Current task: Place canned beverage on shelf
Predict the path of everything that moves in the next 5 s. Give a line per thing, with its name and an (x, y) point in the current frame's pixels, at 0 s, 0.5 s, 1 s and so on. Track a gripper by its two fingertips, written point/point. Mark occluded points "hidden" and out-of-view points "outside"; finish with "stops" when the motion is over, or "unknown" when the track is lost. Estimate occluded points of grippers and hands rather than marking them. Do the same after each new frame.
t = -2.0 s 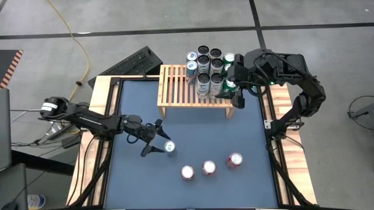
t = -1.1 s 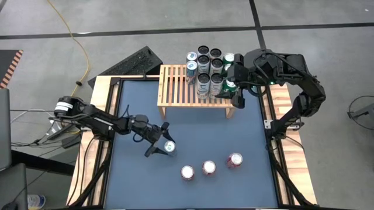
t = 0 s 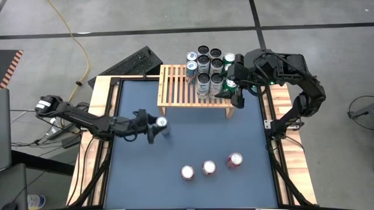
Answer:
slim blue and silver can: (164, 127) (162, 106) (169, 91) (176, 85) (182, 84) (183, 85) (186, 84) (188, 84) stops
robot's left gripper: (165, 120)/(167, 127) (159, 99)/(165, 105) (167, 79)/(175, 84) (174, 73)/(183, 77) (179, 74)/(188, 77) (181, 73)/(190, 77) (185, 74)/(194, 78) (188, 74)/(197, 78) stops

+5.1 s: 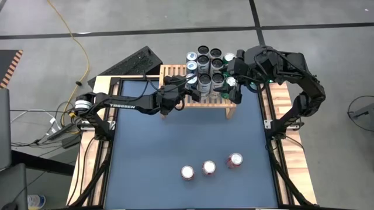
robot's left gripper: (189, 75)/(199, 80) (188, 74)/(198, 80) (186, 74)/(196, 80) (182, 70)/(193, 78) (174, 82)/(176, 85) (179, 85)/(179, 85) (185, 85)/(185, 85) (185, 87)/(185, 87) (173, 85)/(173, 85) stops
robot's right gripper: (215, 87)/(219, 72) (215, 88)/(219, 72) (217, 89)/(220, 74) (217, 89)/(220, 73) (217, 89)/(220, 73) (217, 89)/(220, 74) (217, 89)/(220, 74) (217, 102)/(217, 87) (205, 105)/(205, 97) (205, 96)/(205, 95) (207, 87)/(207, 87)

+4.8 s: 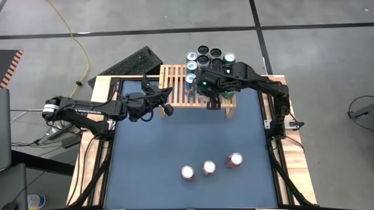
robot's right gripper: (206, 90)/(206, 90) (206, 84)/(206, 84) (203, 81)/(203, 81) (211, 88)/(211, 88) (211, 88)/(211, 88) (211, 94)/(211, 94) (253, 65)/(253, 65) (236, 90)/(236, 90) (222, 92)/(222, 92) (219, 88)/(219, 88) (215, 89)/(215, 89)

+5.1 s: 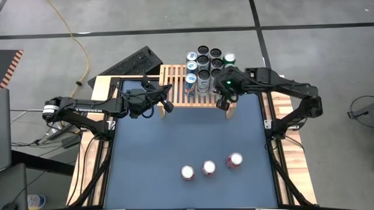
robot's left gripper: (172, 84)/(172, 84) (173, 85)/(173, 85) (173, 85)/(173, 85) (174, 87)/(174, 87) (189, 96)/(189, 96) (188, 91)/(188, 91) (188, 88)/(188, 88) (188, 92)/(188, 92) (186, 92)/(186, 92) stops
robot's right gripper: (215, 89)/(215, 89) (205, 85)/(205, 85) (203, 86)/(203, 86) (204, 84)/(204, 84) (208, 81)/(208, 81) (214, 82)/(214, 82) (219, 82)/(219, 82) (219, 81)/(219, 81) (238, 73)/(238, 73) (241, 89)/(241, 89) (234, 94)/(234, 94)

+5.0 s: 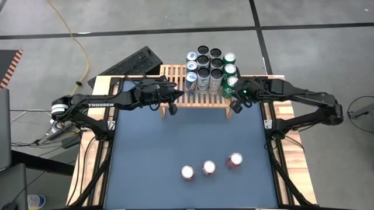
red soda can: (187, 173) (187, 173) (187, 173) (187, 173) (187, 173) (187, 173) (187, 173) (187, 173) (187, 172) (182, 166) (178, 170)
robot's left gripper: (185, 92)/(185, 92) (185, 93)/(185, 93) (173, 88)/(173, 88) (160, 102)/(159, 105) (165, 135)/(162, 142) (181, 154)/(176, 166) (191, 162)/(188, 175) (188, 164)/(187, 177) (191, 164)/(191, 178) (182, 158)/(182, 171) (179, 164)/(174, 176)
robot's right gripper: (234, 94)/(234, 94) (232, 92)/(232, 92) (234, 115)/(234, 115) (240, 151)/(243, 143) (248, 159)/(252, 147) (248, 160)/(251, 146) (251, 164)/(254, 150) (249, 162)/(252, 148) (248, 166)/(250, 152) (246, 169)/(249, 155) (245, 169)/(247, 155)

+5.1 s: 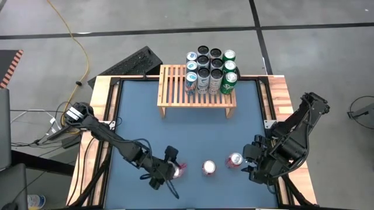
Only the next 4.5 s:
red soda can: (177, 171) (170, 172) (162, 173) (155, 174) (152, 176) (159, 180) (165, 180) (168, 174) (170, 169) (177, 162)
robot's left gripper: (178, 167)/(172, 178) (178, 158)/(174, 169) (155, 176)/(147, 183) (154, 165)/(145, 166) (157, 174)/(147, 172) (161, 174)/(152, 172) (168, 177)/(158, 178) (168, 161)/(159, 167) (164, 161)/(157, 168) (180, 157)/(176, 167)
robot's right gripper: (245, 168)/(247, 155) (243, 166)/(245, 152) (241, 164)/(242, 149) (233, 160)/(236, 147) (231, 160)/(235, 147) stops

